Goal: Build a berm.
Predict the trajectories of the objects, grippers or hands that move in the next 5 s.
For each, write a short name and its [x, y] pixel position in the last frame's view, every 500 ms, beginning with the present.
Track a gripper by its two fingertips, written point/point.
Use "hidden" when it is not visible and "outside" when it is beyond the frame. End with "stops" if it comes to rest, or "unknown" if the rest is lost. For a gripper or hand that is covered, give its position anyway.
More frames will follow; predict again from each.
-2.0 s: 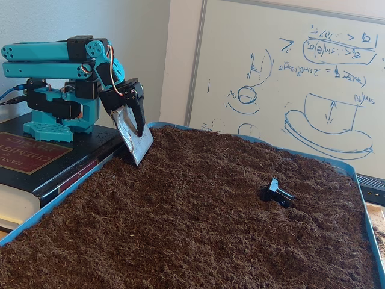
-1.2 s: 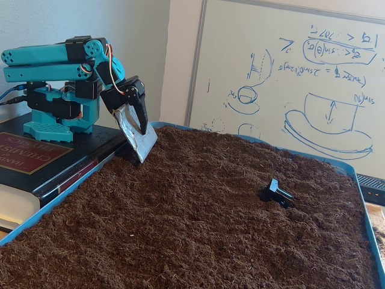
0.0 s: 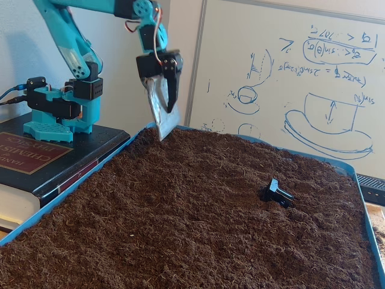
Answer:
metal scoop blade: [162, 108] [174, 129] [169, 128] [169, 132] [179, 137] [194, 142] [207, 143] [218, 137] [215, 126] [163, 128] [155, 156]
black robot gripper: [168, 113]/[164, 114] [178, 134]/[173, 134] [172, 134]/[167, 133] [171, 140]/[167, 139] [182, 146]/[177, 145] [198, 148]/[192, 148] [214, 147]/[206, 148] [226, 142]/[218, 142] [221, 130]/[216, 131] [167, 134]/[162, 133] [161, 163]/[155, 162]

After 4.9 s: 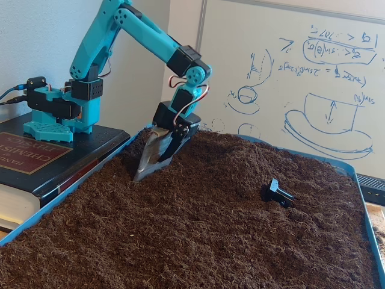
metal scoop blade: [154, 154] [161, 163] [168, 167] [171, 168] [221, 160] [194, 149] [170, 155] [162, 179] [169, 189] [179, 191] [197, 185]
black robot gripper: [159, 161]/[153, 160] [167, 170]/[159, 168] [174, 175]/[165, 173] [179, 174]/[169, 173] [232, 165]/[222, 166] [201, 156]/[193, 156] [176, 160]/[170, 159] [169, 183]/[161, 183] [179, 195]/[169, 194] [189, 197]/[179, 196] [208, 193]/[198, 193]

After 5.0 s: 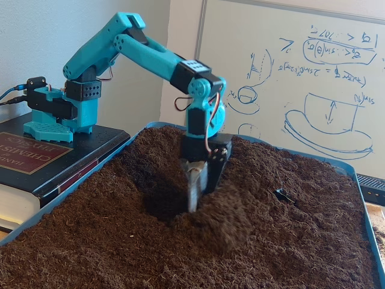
metal scoop blade: [197, 185] [223, 168] [265, 123] [290, 140] [289, 195] [274, 221] [263, 220] [250, 214] [242, 196] [269, 167] [289, 165]
black robot gripper: [208, 193]/[198, 193] [232, 174]/[225, 176] [277, 130]/[272, 134] [303, 144]/[298, 149] [301, 197]/[295, 201] [285, 222]/[279, 226] [271, 223]/[266, 226] [259, 217]/[253, 220] [249, 201]/[243, 203] [276, 170]/[271, 173] [297, 164]/[293, 168]

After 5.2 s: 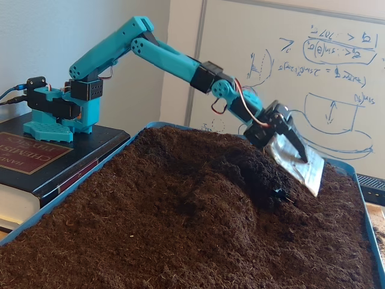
metal scoop blade: [297, 164] [288, 176] [279, 189] [262, 185] [248, 178] [255, 170] [279, 163] [283, 167] [272, 171] [262, 169] [255, 167]
black robot gripper: [306, 162]/[301, 166] [297, 175]/[291, 179] [287, 188]/[282, 192] [269, 186]/[264, 190] [254, 182]/[248, 184] [262, 173]/[257, 176] [286, 163]/[282, 166] [290, 166]/[285, 171] [280, 171]/[274, 175] [270, 170]/[264, 173] [263, 169]/[257, 172]

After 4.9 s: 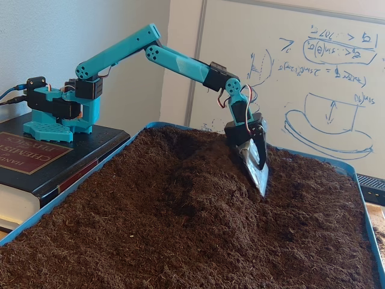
metal scoop blade: [254, 168] [261, 165] [269, 161] [266, 172] [257, 193] [247, 213] [238, 214] [230, 203] [228, 181] [253, 118] [208, 111]
black robot gripper: [262, 169]/[256, 172] [268, 166]/[263, 169] [275, 163]/[270, 166] [273, 174]/[268, 177] [264, 195]/[258, 198] [255, 217]/[249, 219] [246, 219]/[240, 220] [236, 208]/[230, 209] [234, 186]/[228, 187] [263, 125]/[258, 128] [215, 119]/[210, 120]

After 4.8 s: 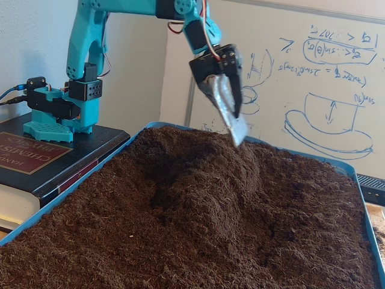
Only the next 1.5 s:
metal scoop blade: [228, 110] [177, 112] [141, 124] [132, 137]
black robot gripper: [236, 118]/[232, 120] [183, 120]/[178, 120] [148, 131]/[143, 131] [139, 141]/[134, 142]

